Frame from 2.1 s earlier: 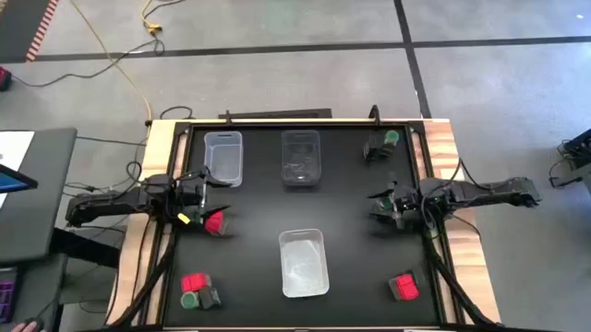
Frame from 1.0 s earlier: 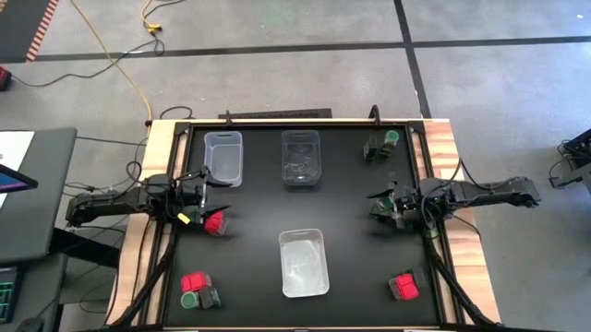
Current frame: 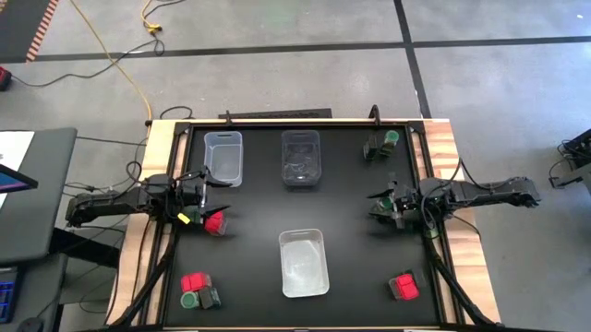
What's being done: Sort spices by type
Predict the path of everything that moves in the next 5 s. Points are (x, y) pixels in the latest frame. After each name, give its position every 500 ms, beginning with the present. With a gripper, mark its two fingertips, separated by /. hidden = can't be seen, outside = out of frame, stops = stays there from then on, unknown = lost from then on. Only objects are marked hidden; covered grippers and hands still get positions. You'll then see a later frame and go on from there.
robot's left gripper: (234, 190)/(232, 209) (234, 190)/(232, 209) (234, 190)/(232, 209) (233, 188)/(231, 205) (230, 171)/(234, 185) (248, 164)/(259, 178) (213, 181)/(228, 192) (189, 197)/(205, 205) (182, 203)/(197, 212) (188, 202)/(202, 210) (188, 202)/(201, 212)

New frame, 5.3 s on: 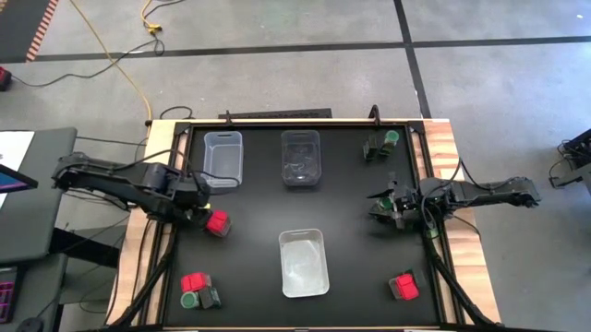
green-lidded spice jar: (199, 219) (199, 219) (199, 219) (199, 219) hidden hidden hidden hidden hidden (197, 209) (204, 195)
robot's left gripper: (192, 205)/(204, 216) (192, 207)/(202, 220) (190, 208)/(200, 221) (191, 209)/(201, 222) (191, 211)/(200, 225) (188, 213)/(196, 225) (189, 216)/(196, 224) (190, 217)/(198, 225) (186, 215)/(193, 224) (186, 204)/(192, 213) (200, 181)/(207, 191)

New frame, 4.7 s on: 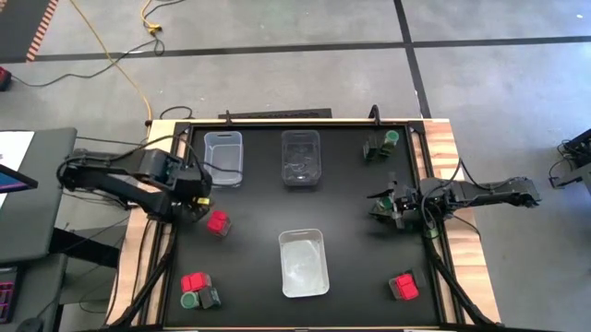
green-lidded spice jar: (197, 209) (209, 185) (222, 160) (223, 151) (226, 148) (229, 146) stops
robot's left gripper: (191, 196)/(198, 206) (210, 171)/(215, 181) (218, 153)/(220, 163) (220, 141)/(220, 151) (223, 143)/(222, 153) (224, 138)/(224, 147) (225, 135)/(224, 145) (226, 138)/(225, 147) (226, 136)/(225, 145) stops

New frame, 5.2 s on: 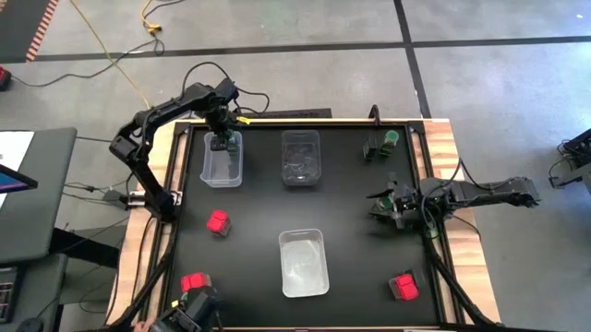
robot's left gripper: (228, 133)/(227, 144) (227, 134)/(227, 144) (226, 132)/(225, 144) (225, 131)/(224, 145) (217, 130)/(219, 144) (215, 129)/(222, 141) (237, 143)/(243, 158) (245, 178)/(248, 196) (265, 192)/(264, 211) (266, 198)/(265, 215) (247, 182)/(247, 199)
robot's right gripper: (369, 214)/(367, 198) (369, 214)/(367, 198) (369, 214)/(367, 198) (369, 214)/(367, 198) (369, 214)/(367, 198) (369, 214)/(367, 198) (369, 214)/(367, 198) (370, 215)/(367, 199) (369, 213)/(367, 200) (368, 187)/(370, 175) (361, 160)/(369, 150)

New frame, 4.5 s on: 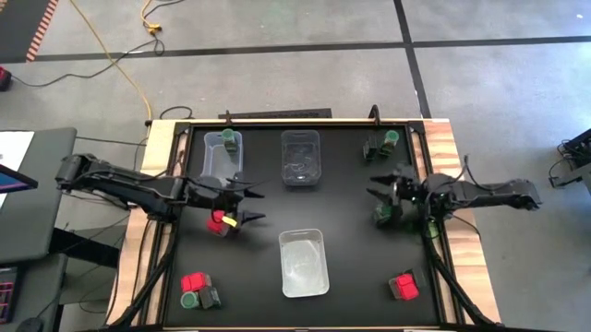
robot's left gripper: (266, 198)/(265, 215) (247, 182)/(247, 199) (242, 178)/(241, 196) stops
robot's right gripper: (368, 187)/(370, 175) (361, 160)/(369, 150) (350, 143)/(365, 141) (362, 144)/(378, 144) (367, 141)/(382, 142) (363, 146)/(378, 146) stops

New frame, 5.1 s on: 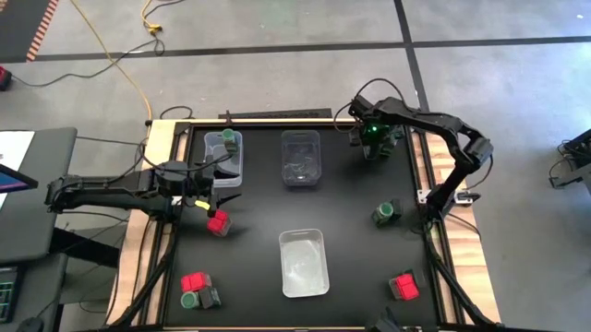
black-lidded spice jar: (371, 148) (350, 148) (329, 148) (312, 149) (309, 155) (307, 160) stops
robot's right gripper: (367, 144)/(376, 143) (359, 131)/(368, 129) (324, 122)/(330, 115) (300, 141)/(303, 132) (300, 149)/(301, 141) (300, 148)/(301, 140) stops

